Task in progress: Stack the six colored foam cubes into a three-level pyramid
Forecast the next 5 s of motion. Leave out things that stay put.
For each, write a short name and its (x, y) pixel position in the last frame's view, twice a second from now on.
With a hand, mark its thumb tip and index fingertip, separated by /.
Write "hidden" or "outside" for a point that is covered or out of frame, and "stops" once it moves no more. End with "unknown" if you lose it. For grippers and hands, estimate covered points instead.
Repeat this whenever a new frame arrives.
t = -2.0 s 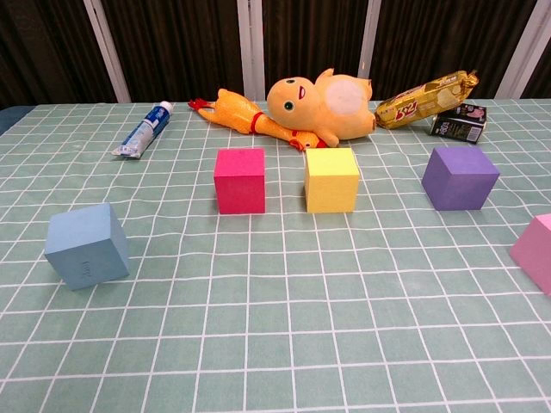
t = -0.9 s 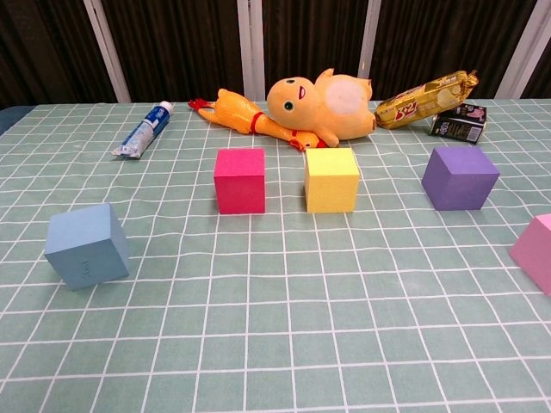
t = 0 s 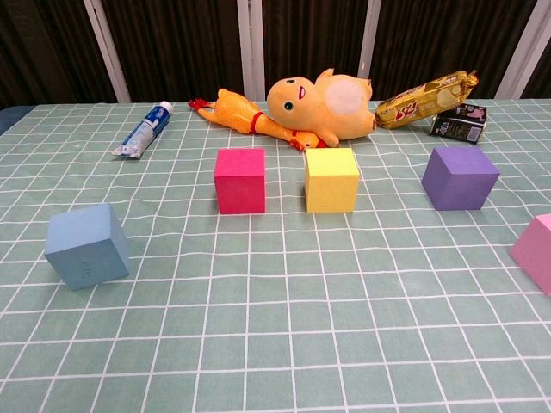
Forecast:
red foam cube: (240, 181) (240, 181) (240, 181) (240, 181) (240, 181) (242, 180) (251, 176) (262, 176) (272, 179) (281, 181) (285, 183)
left robot hand: outside (16, 146)/(33, 55) (133, 139)/(140, 86) (189, 158)/(195, 117) (213, 177)/(217, 138) (235, 187)/(237, 151) (247, 182)/(246, 146) (260, 182)/(256, 146) (270, 185)/(265, 150) (280, 188)/(275, 152) (284, 190)/(279, 154)

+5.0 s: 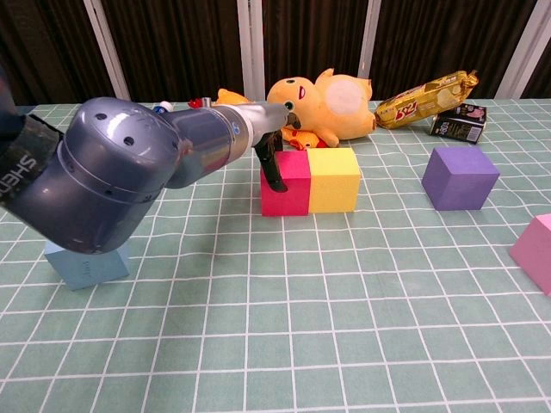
left robot hand: (284, 190)/(279, 154) (283, 188)/(278, 152) (284, 187)/(278, 151) (288, 188)/(282, 152) (283, 201)/(285, 148) (280, 186)/(282, 118) (224, 128)/(231, 37) outside outside outside outside
right robot hand: outside outside outside outside outside outside outside outside (480, 160)/(463, 77) (446, 163)/(432, 98) (456, 188)/(431, 141)

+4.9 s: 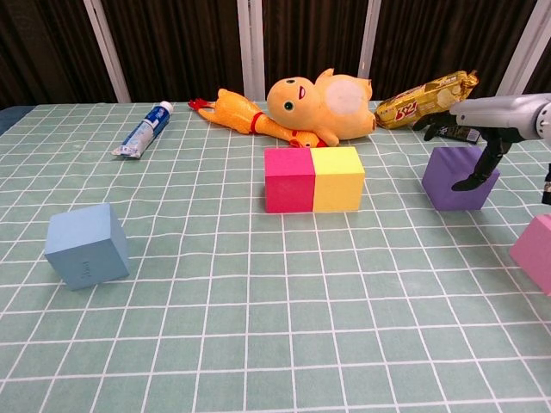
purple foam cube: (460, 178) (460, 178) (463, 175) (438, 165) (408, 170) (396, 176) (386, 174) (384, 175) stops
right robot hand: (454, 188)/(426, 139) (467, 188)/(449, 150) (471, 180)/(470, 146) (446, 170)/(443, 137) (418, 176)/(412, 141) (405, 180)/(399, 146) (393, 178)/(387, 145) (391, 179)/(387, 146) stops

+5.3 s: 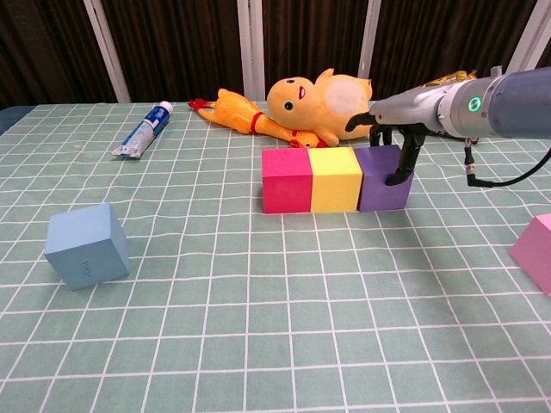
right robot hand: (387, 182)/(386, 149) (386, 182)/(385, 148) (387, 183)/(385, 146) (395, 184)/(380, 136) (426, 183)/(392, 124) (467, 195)/(427, 138) (476, 215)/(431, 159) (465, 227)/(420, 170) (458, 229)/(414, 172) (453, 233)/(409, 175) (453, 229)/(407, 170)

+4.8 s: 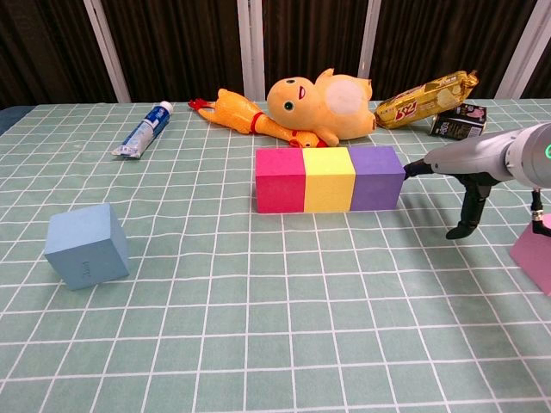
pink foam cube: (547, 254) (547, 254) (547, 254) (547, 254) (547, 254) (547, 254) (544, 249) (542, 246) (542, 247) (539, 247) (508, 216)
right robot hand: (448, 237)/(404, 177) (461, 218)/(412, 159) (486, 182)/(433, 117) (549, 194)/(482, 131) (549, 232)/(529, 172) (549, 258)/(533, 195) (549, 255)/(512, 193) (549, 254)/(506, 197) (549, 256)/(530, 209) (549, 255)/(543, 208) (527, 223)/(511, 176)

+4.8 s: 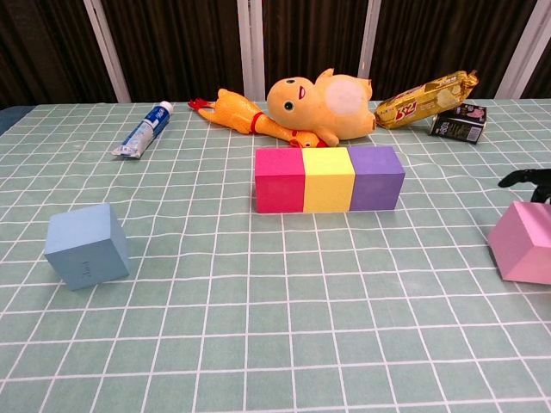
pink foam cube: (532, 243) (471, 175) (413, 123) (376, 132) (362, 133) stops
right robot hand: (549, 250)/(536, 205) (490, 184)/(473, 133) (432, 133)/(415, 80) (387, 137)/(377, 98) (370, 137)/(361, 99) (369, 137)/(360, 99) (371, 139)/(362, 102) (370, 141)/(359, 103) (367, 138)/(356, 100) stops

